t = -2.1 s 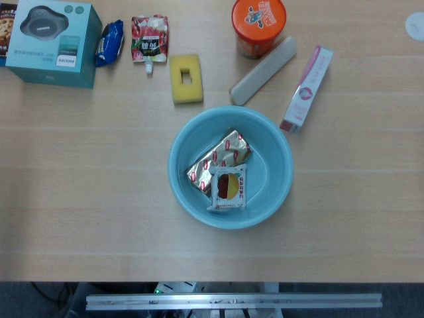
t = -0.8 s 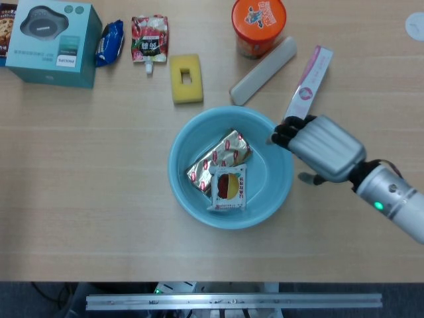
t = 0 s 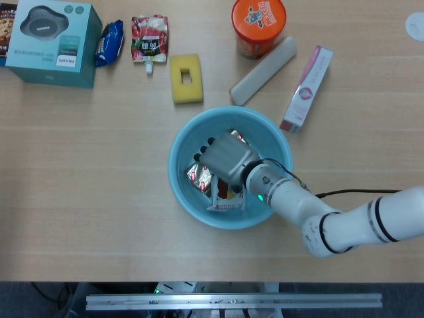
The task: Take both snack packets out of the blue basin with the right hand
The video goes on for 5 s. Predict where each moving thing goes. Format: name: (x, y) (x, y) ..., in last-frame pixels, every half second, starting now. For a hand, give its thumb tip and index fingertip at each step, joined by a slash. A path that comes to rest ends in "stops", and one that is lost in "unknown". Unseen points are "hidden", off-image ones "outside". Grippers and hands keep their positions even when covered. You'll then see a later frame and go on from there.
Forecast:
white snack packet: (228, 187) (228, 187) (235, 192) (239, 190) (235, 169) (267, 99) (279, 83) (278, 97) stops
gold foil snack packet: (218, 162) (218, 162) (220, 167) (223, 171) stops
blue plastic basin: (231, 167) (231, 167) (233, 171) (236, 175) stops
pink and white carton: (307, 89) (307, 89) (307, 89) (307, 89) (307, 89) (307, 89) (309, 90) (319, 94) stops
right robot hand: (235, 190)/(198, 163) (240, 195)/(205, 167) (248, 197)/(219, 174) (245, 192)/(223, 174) (245, 177)/(226, 160) (277, 108)/(266, 90) (288, 90)/(273, 67) (277, 109)/(247, 65) (252, 172)/(219, 140) (235, 187)/(204, 165) (230, 188)/(199, 165)

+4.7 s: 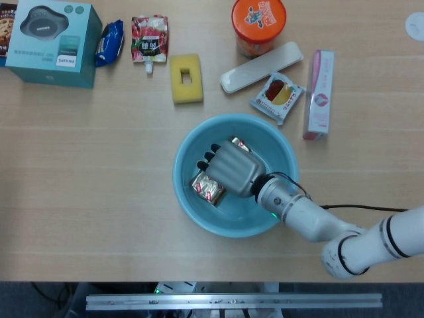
gold foil snack packet: (223, 171) (223, 171) (226, 176) (225, 175) (224, 175) (229, 174) (234, 171) (243, 127) (260, 89) (274, 86) (275, 90)
right robot hand: (231, 188)/(199, 165) (229, 188)/(198, 166) (232, 190)/(201, 169) (230, 190)/(201, 172) (228, 189)/(200, 174) (230, 188)/(202, 173) (236, 185)/(208, 169) (246, 142)/(223, 119) (266, 105)/(246, 77) (282, 98)/(266, 67) (296, 91)/(274, 42)

